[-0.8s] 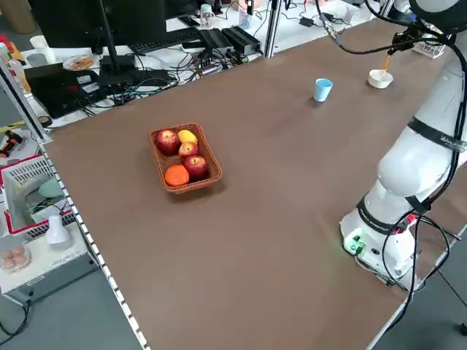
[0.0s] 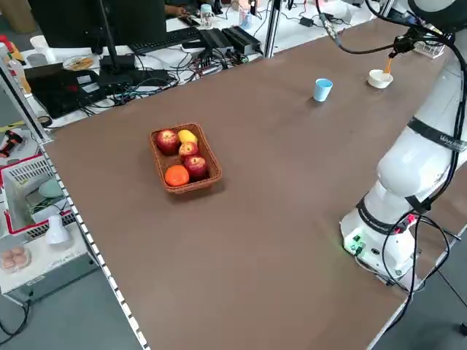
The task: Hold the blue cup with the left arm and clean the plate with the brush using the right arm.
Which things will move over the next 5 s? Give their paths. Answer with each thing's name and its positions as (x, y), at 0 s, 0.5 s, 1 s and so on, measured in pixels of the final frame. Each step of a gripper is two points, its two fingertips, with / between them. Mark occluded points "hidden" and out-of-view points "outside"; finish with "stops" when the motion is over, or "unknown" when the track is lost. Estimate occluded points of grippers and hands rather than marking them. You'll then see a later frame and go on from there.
black robot gripper: (389, 56)/(392, 58) (389, 56)/(392, 59) (388, 57)/(391, 59) (388, 57)/(391, 59) (387, 58)/(390, 60) (386, 58)/(388, 60) (383, 55)/(389, 60) (381, 52)/(391, 58) (380, 47)/(393, 54) (383, 39)/(395, 46) (385, 32)/(398, 37)

